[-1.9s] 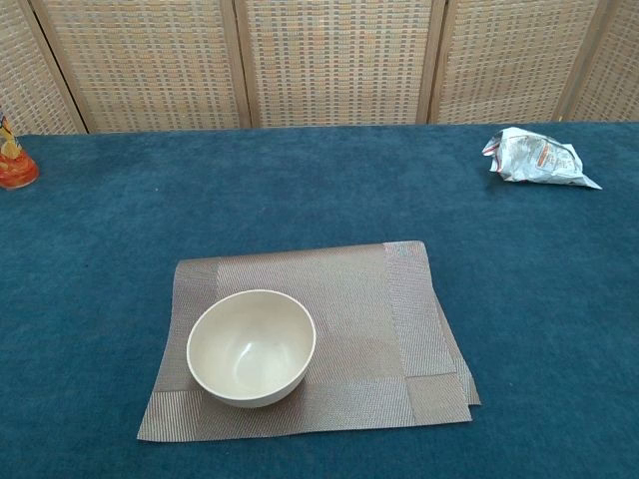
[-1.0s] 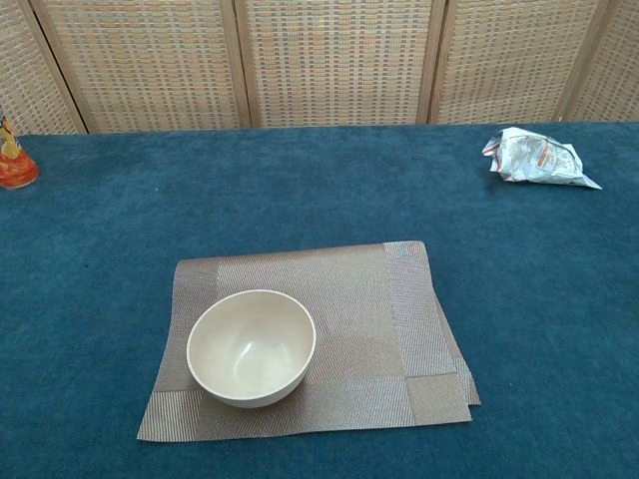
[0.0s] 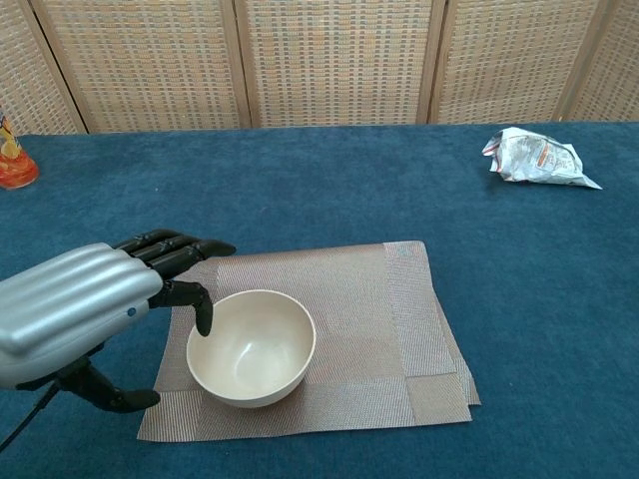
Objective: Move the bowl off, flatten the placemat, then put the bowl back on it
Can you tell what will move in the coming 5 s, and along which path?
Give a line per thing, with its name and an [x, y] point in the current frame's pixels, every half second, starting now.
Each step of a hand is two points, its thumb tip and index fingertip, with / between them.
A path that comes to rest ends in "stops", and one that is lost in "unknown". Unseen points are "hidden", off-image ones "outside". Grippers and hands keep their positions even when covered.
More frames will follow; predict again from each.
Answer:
cream bowl: [252, 348] [254, 346] [253, 324] [164, 252] [43, 235] [5, 259] [3, 266] stops
left robot hand: [157, 397]/[205, 333] [205, 399]/[223, 364] [223, 378]/[221, 363] [141, 306]/[134, 294] [24, 278]/[23, 265] [0, 291]/[0, 277] outside [0, 304]/[41, 206] [29, 386]/[100, 290] [87, 427]/[144, 351] [125, 448]/[171, 383]

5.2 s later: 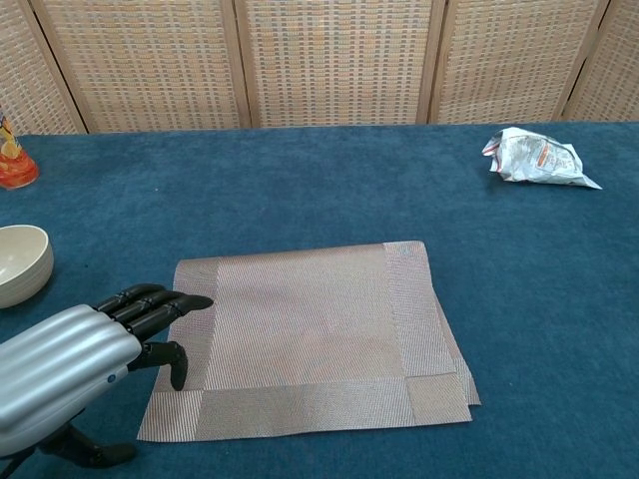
beige woven placemat: [307, 337] [308, 336] [308, 336] [310, 335] [310, 335] [310, 334] [305, 314] [310, 273] [306, 271] [306, 287] [306, 287]
left robot hand: [134, 451]/[178, 388] [156, 433]/[186, 388] [160, 423]/[183, 391] [162, 420]/[177, 399] [160, 399]/[168, 390] [165, 354]/[170, 352] [182, 215]/[186, 209] [192, 139]/[197, 129] [191, 138]/[199, 116] [171, 157]/[200, 80] [117, 177]/[151, 84]

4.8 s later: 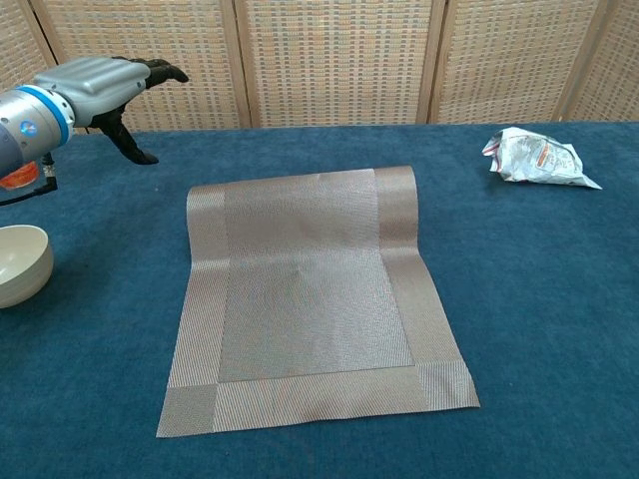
left robot hand: [157, 161]/[187, 80] [58, 202]/[97, 90] outside outside outside outside outside outside outside outside outside
right robot hand: outside outside outside [617, 377]/[540, 216] [511, 408]/[435, 264] [477, 416]/[407, 283] [464, 419]/[401, 293] [447, 397]/[394, 288] [431, 371]/[387, 286] [425, 375]/[403, 334] [420, 364]/[412, 351]

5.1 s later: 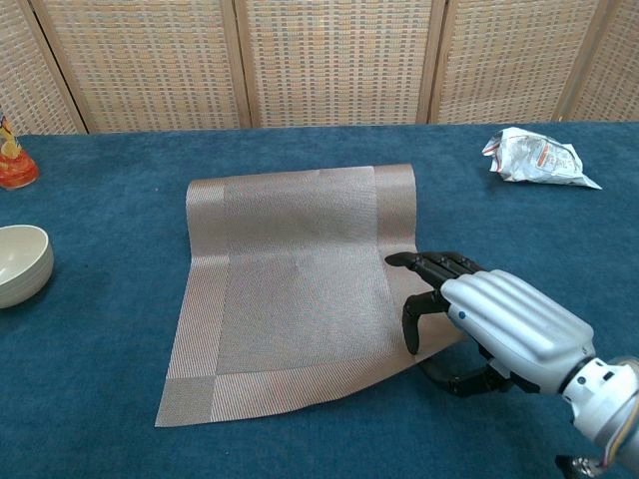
beige woven placemat: [305, 279] [306, 280] [319, 285] [368, 285] [402, 271] [416, 265] [415, 270] stops
left robot hand: outside outside outside outside outside outside outside outside [114, 244]/[166, 135] [177, 239]/[227, 151] [198, 257]/[247, 178]
right robot hand: [419, 361]/[413, 352] [426, 352]/[420, 346] [464, 339]/[457, 333] [552, 280]/[542, 273] [572, 226]/[559, 216] [592, 190]/[577, 157] [637, 190]/[630, 101] outside outside outside outside

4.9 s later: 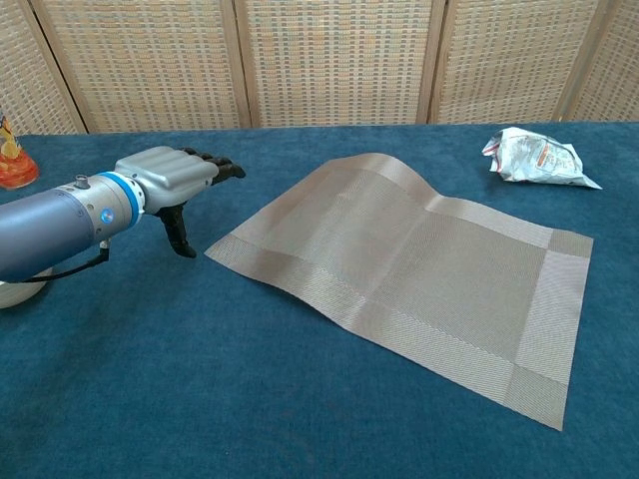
beige woven placemat: [415, 270] [415, 270] [417, 270] [424, 269] [428, 268] [428, 268] [427, 268] [425, 270] [416, 274] [386, 295] [373, 312]
left robot hand: [195, 255]/[244, 176] [209, 264]/[260, 189] [218, 263]/[274, 191] [234, 249]/[281, 195] [244, 241]/[265, 217] [241, 241]/[245, 237] [240, 236]/[244, 236] [233, 228]/[239, 229] [219, 233]/[224, 235] [179, 298]/[186, 302] [171, 381]/[179, 385]

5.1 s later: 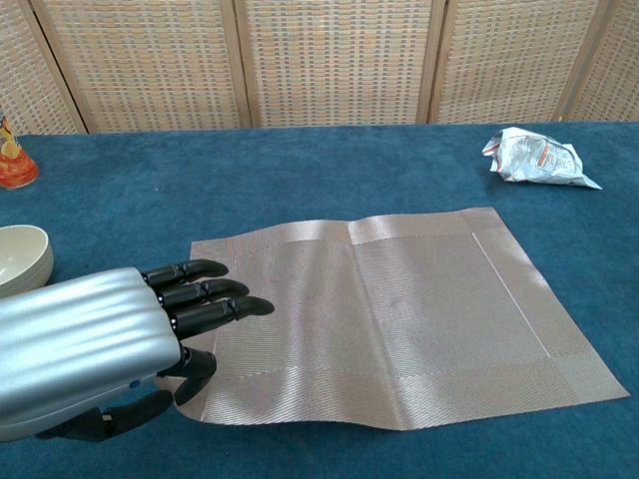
cream bowl: [3, 266] [3, 266] [3, 266] [3, 266] [3, 266] [3, 266] [3, 266] [17, 258] [47, 243] [125, 223] [263, 258]
beige woven placemat: [371, 314] [357, 319] stops
left robot hand: [171, 397]/[179, 402] [135, 394]/[142, 399] [90, 400]/[203, 326] [26, 314]/[69, 227] outside outside [0, 296]/[0, 274] [0, 289]/[0, 276] [22, 277]/[22, 266] [92, 264]/[92, 255] [222, 294]/[225, 287]

